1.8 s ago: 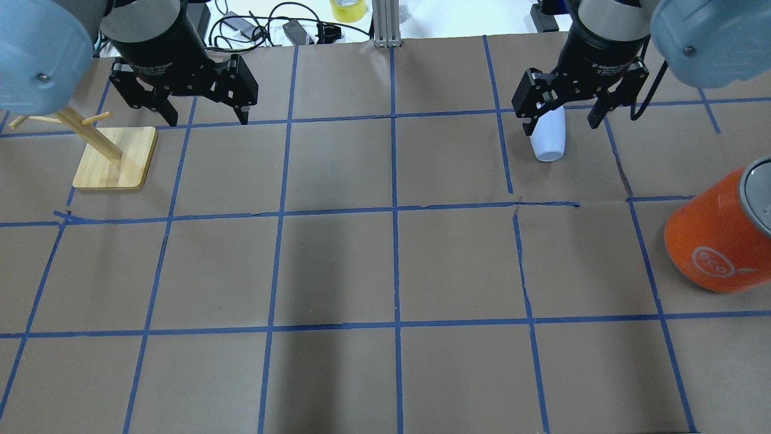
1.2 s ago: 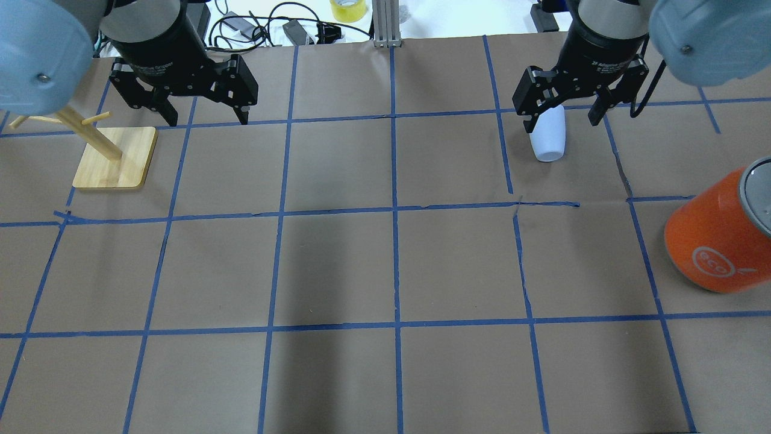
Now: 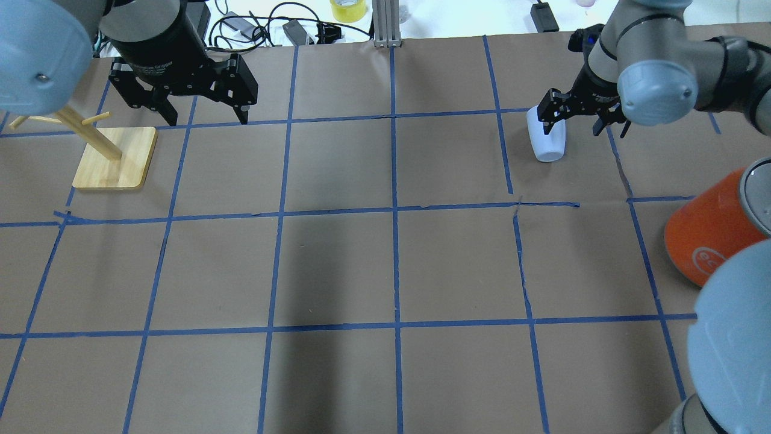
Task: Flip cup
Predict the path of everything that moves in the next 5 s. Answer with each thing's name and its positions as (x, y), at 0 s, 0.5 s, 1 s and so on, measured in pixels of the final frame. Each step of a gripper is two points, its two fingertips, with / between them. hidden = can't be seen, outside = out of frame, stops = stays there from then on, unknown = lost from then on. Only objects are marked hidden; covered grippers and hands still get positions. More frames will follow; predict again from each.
pale blue cup: (547, 134) (550, 134) (553, 135) (554, 134) (517, 126) (441, 128) (383, 143) (360, 162) (348, 174) (344, 179) (343, 179)
robot's left gripper: (178, 121)/(243, 118) (178, 121)/(243, 118) (178, 120)/(243, 117) (178, 120)/(243, 118) (178, 120)/(243, 117) (178, 120)/(242, 117) (175, 119)/(240, 116) (159, 116)/(225, 115) stops
robot's right gripper: (550, 128)/(596, 129) (539, 134)/(580, 135) (536, 130)/(575, 131) (538, 123)/(572, 124) (507, 112)/(541, 107) (418, 124)/(443, 100) (361, 162)/(370, 129) (346, 181)/(346, 148) (342, 189)/(341, 157) (340, 188)/(341, 149) (350, 174)/(364, 136)

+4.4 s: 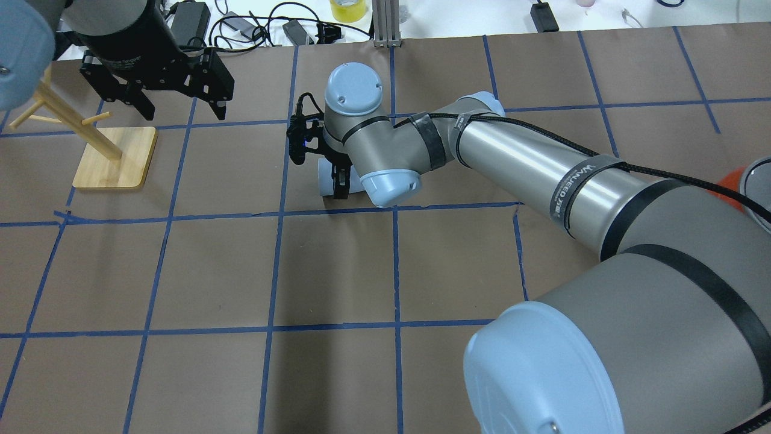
robot's left gripper: (155, 116)/(221, 114) (155, 117)/(220, 115) (158, 121)/(223, 119) (200, 136)/(252, 125) (246, 149)/(285, 133) (278, 158)/(309, 138) (293, 161)/(322, 141) (300, 166)/(327, 146) (305, 170)/(331, 150) (308, 172)/(334, 152) (314, 172)/(339, 151)
robot's right gripper: (340, 190)/(340, 152) (342, 180)/(351, 141) (418, 142)/(453, 112) (502, 128)/(555, 116) (532, 130)/(590, 121) (542, 114)/(600, 106) (547, 108)/(606, 101) (551, 104)/(612, 98) (538, 109)/(599, 110) stops

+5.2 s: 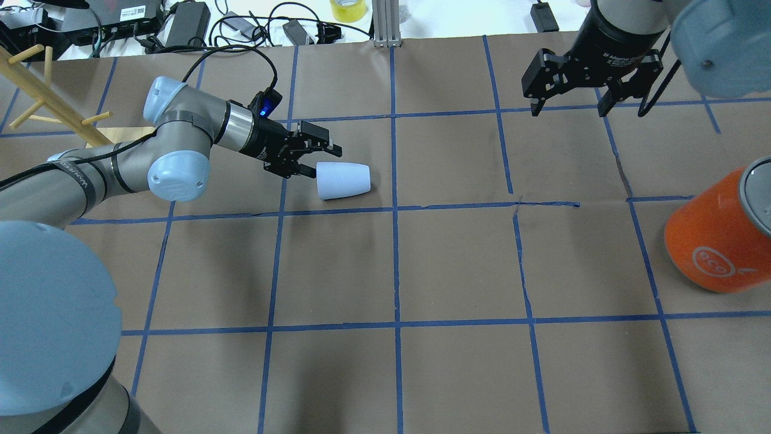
pale blue cup: (343, 180) (343, 180) (343, 175) (342, 169) (313, 161) (271, 152) (237, 147) (224, 148) stops
robot's left gripper: (317, 172)/(341, 152) (324, 171)/(346, 153) (338, 165)/(345, 159) (343, 157)/(344, 155) (329, 141)/(330, 139) (283, 133)/(285, 133) (247, 135)/(250, 135) (238, 141)/(241, 141) (235, 143)/(238, 143) (227, 141)/(241, 144) (205, 127)/(246, 133)

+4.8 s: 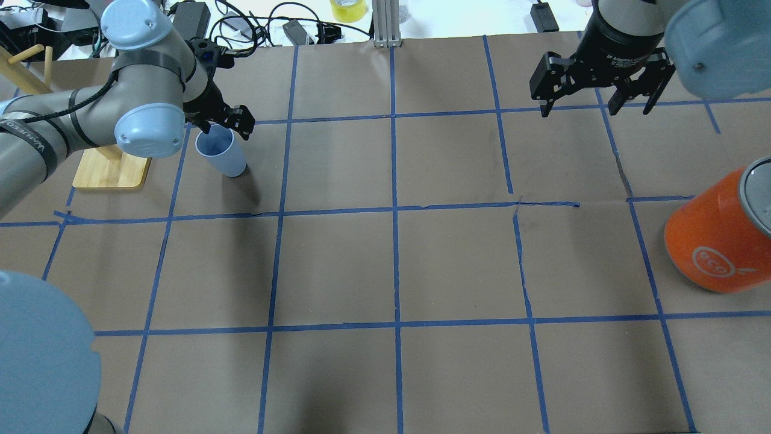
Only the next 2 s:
robot's left gripper: (211, 131)/(245, 136) (198, 124)/(244, 128) (174, 121)/(232, 119) (159, 122)/(221, 119) (166, 120)/(228, 115)

